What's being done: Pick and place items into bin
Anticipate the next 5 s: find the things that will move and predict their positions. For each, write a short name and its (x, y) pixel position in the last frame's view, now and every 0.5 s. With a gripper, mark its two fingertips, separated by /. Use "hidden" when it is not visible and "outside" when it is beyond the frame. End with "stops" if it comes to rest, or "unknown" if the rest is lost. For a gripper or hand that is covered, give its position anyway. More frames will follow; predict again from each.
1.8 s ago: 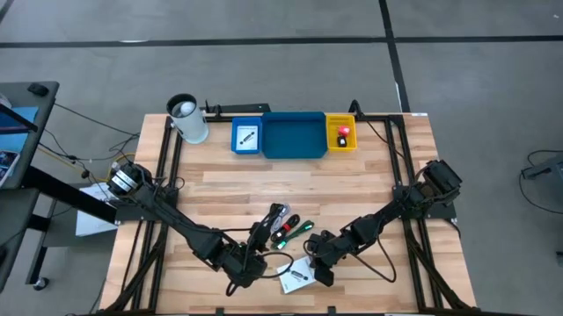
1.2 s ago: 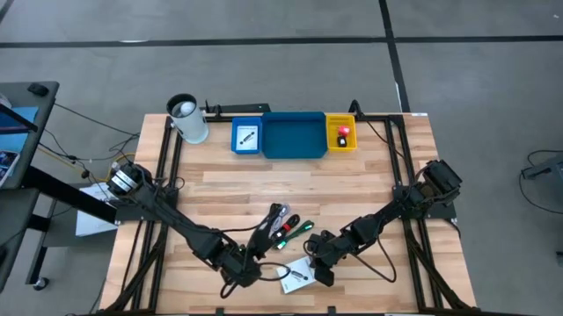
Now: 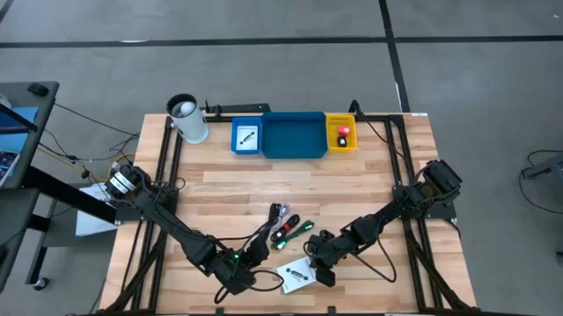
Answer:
robot's left gripper: (267, 258)/(261, 263) (270, 261)/(264, 265) (270, 270)/(263, 273) (278, 270)/(270, 273) (278, 275)/(270, 278) (283, 273)/(275, 276) (286, 272)/(279, 276) (287, 272)/(279, 276) (291, 274)/(284, 277) (296, 278)/(289, 282) (295, 273)/(292, 275)

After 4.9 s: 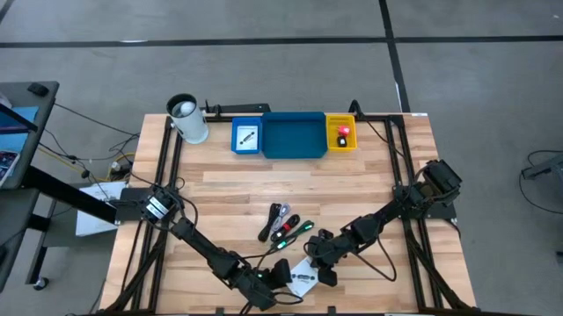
white printed card: (302, 277) (303, 276) (304, 271) (304, 263) (305, 255) (305, 252) (305, 253) (305, 254) (306, 256) stops
robot's left gripper: (295, 273)/(291, 276) (295, 269)/(294, 270) (297, 265)/(297, 266) (297, 259)/(297, 259) (297, 260)/(297, 260) stops
robot's right gripper: (312, 265)/(312, 265) (312, 265)/(312, 265) (312, 261)/(312, 261) (310, 261)/(310, 261) (305, 253)/(305, 253) (319, 243)/(319, 243) (325, 243)/(325, 243) (322, 247)/(322, 247) (317, 256)/(317, 256) (318, 251)/(318, 251) (320, 250)/(320, 250)

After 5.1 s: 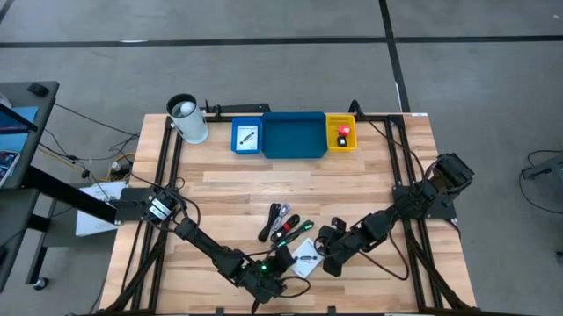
robot's left gripper: (297, 260)/(297, 260) (292, 247)/(292, 247) (266, 268)/(266, 268) (274, 270)/(271, 275) (281, 265)/(276, 272) (282, 265)/(277, 271) (283, 262)/(279, 268) (285, 259)/(280, 265) (289, 260)/(284, 266) stops

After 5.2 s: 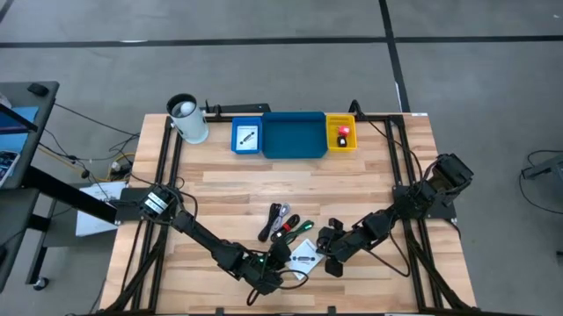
white printed card: (303, 259) (304, 259) (304, 258) (304, 258) (306, 255) (308, 255) (306, 254) (292, 232) (263, 188) (240, 155) (246, 137)
robot's left gripper: (291, 258)/(286, 264) (292, 256)/(287, 262) (296, 257)/(291, 263) (293, 256)/(292, 257) (295, 257)/(294, 258) (295, 257)/(295, 258) (296, 260)/(295, 260) (283, 242)/(283, 243) (255, 199)/(255, 199) (231, 164)/(231, 165) (243, 150)/(243, 151)
robot's right gripper: (319, 248)/(319, 248) (319, 248)/(319, 248) (318, 248)/(318, 248) (318, 248)/(318, 248) (317, 247)/(317, 247) (315, 235)/(315, 235) (321, 229)/(321, 229) (326, 214)/(326, 214) (330, 199)/(330, 199) (327, 179)/(327, 179) (327, 153)/(327, 153)

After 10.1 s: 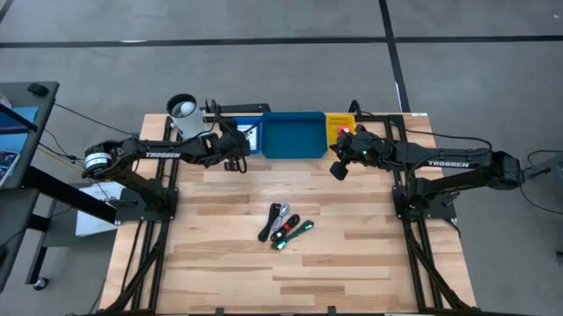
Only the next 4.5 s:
green coiled cable: (293, 234) (293, 234) (293, 234) (293, 234) (294, 232) (295, 231) (291, 194) (286, 149) (288, 141) (291, 142)
robot's left gripper: (240, 135)/(241, 144) (243, 153)/(245, 163) (234, 149)/(238, 160) (217, 148)/(221, 159) (219, 155)/(222, 166) (219, 157)/(222, 168) (219, 157)/(222, 168) (220, 163)/(222, 174) (221, 163)/(222, 174) (225, 163)/(227, 174)
robot's right gripper: (329, 147)/(329, 147) (322, 169)/(322, 169) (310, 218)/(310, 214) (302, 231)/(303, 223) (307, 235)/(306, 226) (309, 231)/(308, 226) (308, 227)/(308, 226) (297, 160)/(298, 159) (307, 130)/(309, 123) (322, 156)/(327, 146)

